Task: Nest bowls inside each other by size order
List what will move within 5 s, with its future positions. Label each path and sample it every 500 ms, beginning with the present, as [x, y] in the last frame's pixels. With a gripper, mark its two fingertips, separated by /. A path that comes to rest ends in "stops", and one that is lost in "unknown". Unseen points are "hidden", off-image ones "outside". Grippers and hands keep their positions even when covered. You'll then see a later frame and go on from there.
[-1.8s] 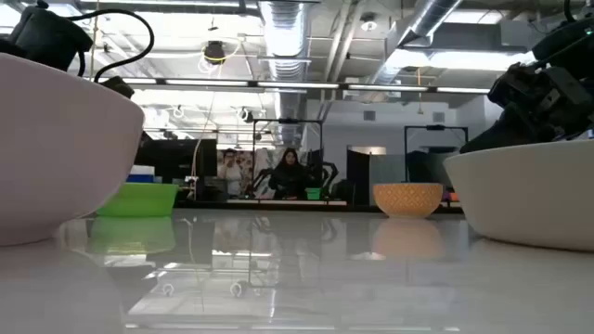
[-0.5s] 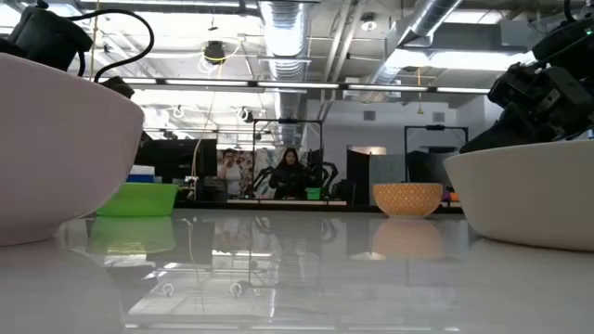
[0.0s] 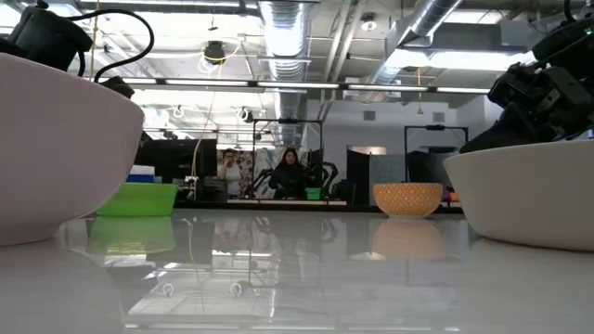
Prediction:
white bowl: [536, 195] [536, 195] [536, 195] [536, 195] [536, 195] [536, 195] [533, 196] [523, 197] [390, 103] [219, 31] [92, 36]
right gripper: [459, 151]/[463, 152] [455, 141]/[460, 142] [453, 114]/[458, 115] [471, 93]/[473, 91] [499, 125]/[495, 116] [506, 158]/[496, 147] [508, 176]/[497, 165] [502, 172]/[496, 165] [410, 91]/[407, 92] [251, 25]/[254, 31] [125, 34]/[131, 40]

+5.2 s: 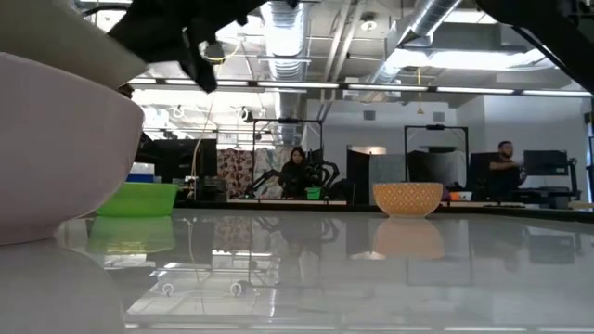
white bowl: [54, 51] [49, 72] [45, 88] hidden hidden hidden hidden hidden hidden hidden hidden
right gripper: [91, 52]/[97, 58] [80, 72]/[88, 76] [72, 86]/[85, 91] [80, 78]/[109, 94] [49, 67]/[81, 75] [45, 50]/[68, 52] [76, 32]/[88, 36] [216, 57]/[221, 56] [353, 76]/[356, 70] [409, 109]/[417, 107] [418, 163]/[438, 160]

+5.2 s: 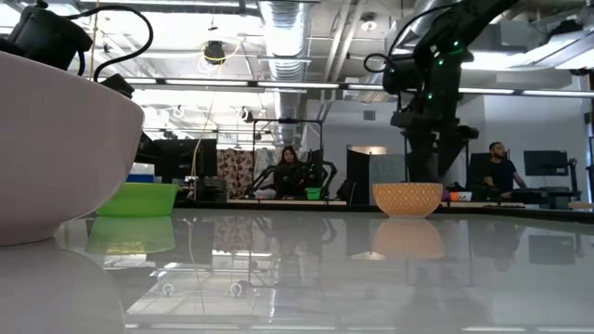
orange patterned bowl: [407, 199] [407, 199] [407, 199] [384, 147] [306, 60] [148, 6] [39, 32] [20, 74] [20, 89] hidden hidden
right gripper: [414, 184]/[439, 178] [418, 199]/[436, 197] [423, 198]/[428, 197] [403, 146]/[408, 145] [325, 57]/[331, 56] [165, 0]/[173, 0] [58, 23]/[65, 28] [39, 67]/[48, 72] [44, 83]/[67, 93] [28, 76]/[85, 96] [115, 97]/[121, 94]

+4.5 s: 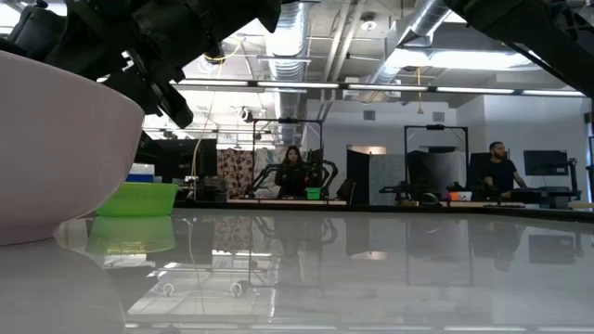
green plastic bowl: [134, 199] [134, 199] [134, 199] [134, 199] [134, 199] [134, 199] [134, 198] [144, 189] [186, 179] [207, 107] [73, 19]
right gripper: [28, 76]/[85, 96] [115, 97]/[121, 94] [156, 124]/[144, 113] [168, 154]/[160, 146] [162, 167]/[155, 157] [157, 172]/[152, 162] [154, 189]/[151, 175] [162, 208]/[166, 186] [200, 190]/[200, 176] [221, 116]/[224, 102] [81, 20]/[92, 17]

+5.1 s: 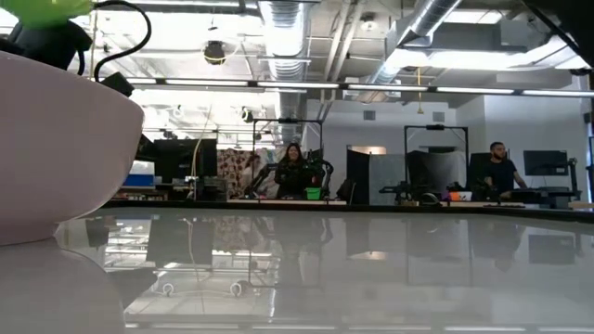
green plastic bowl: [45, 2] [25, 23] [22, 50] [26, 64] [27, 63] [33, 56] hidden hidden hidden hidden hidden
right gripper: [51, 0]/[63, 0] [15, 36]/[25, 27] [11, 65]/[25, 53] [19, 75]/[36, 64] [17, 72]/[41, 62] [2, 58]/[58, 52] outside outside [332, 23]/[341, 22] [416, 71]/[421, 71] [443, 109]/[448, 109]

